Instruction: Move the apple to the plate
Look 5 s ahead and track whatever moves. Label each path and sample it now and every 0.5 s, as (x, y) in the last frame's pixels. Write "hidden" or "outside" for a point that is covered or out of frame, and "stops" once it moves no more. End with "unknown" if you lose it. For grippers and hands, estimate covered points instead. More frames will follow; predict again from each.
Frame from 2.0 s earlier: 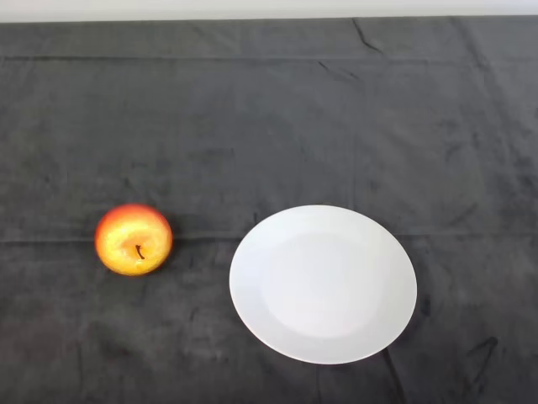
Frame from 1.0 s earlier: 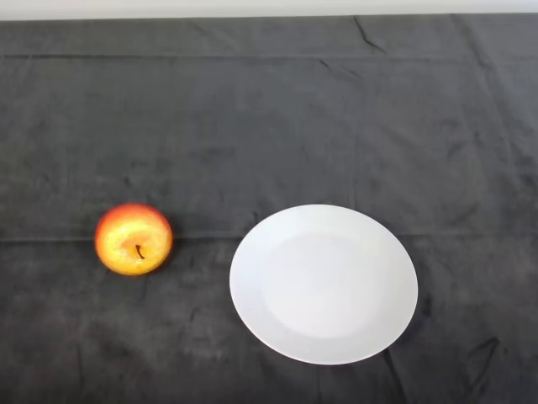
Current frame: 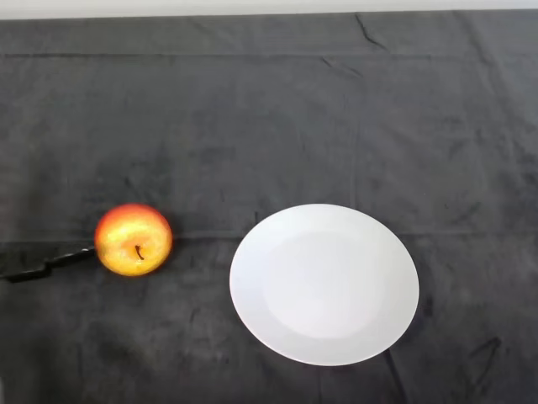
red and yellow apple: (134, 239) (134, 239) (134, 239) (142, 245) (149, 240) (153, 238) (182, 178) (247, 200) (298, 237) (303, 251) (309, 237)
robot's left hand: (34, 195) (94, 217) (144, 239) (174, 245) (175, 245) (178, 247) (210, 186) (272, 206) (322, 246) (327, 262) (307, 244)

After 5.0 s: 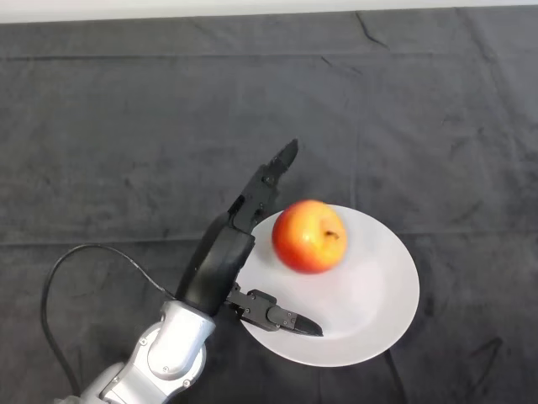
red and yellow apple: (309, 237) (324, 225) (306, 247) (298, 271) (273, 275) (297, 268) (306, 248) (315, 237) (297, 258) (308, 247) (314, 246)
robot's left hand: (307, 244) (299, 241) (253, 215) (173, 189) (54, 176) outside outside outside stops

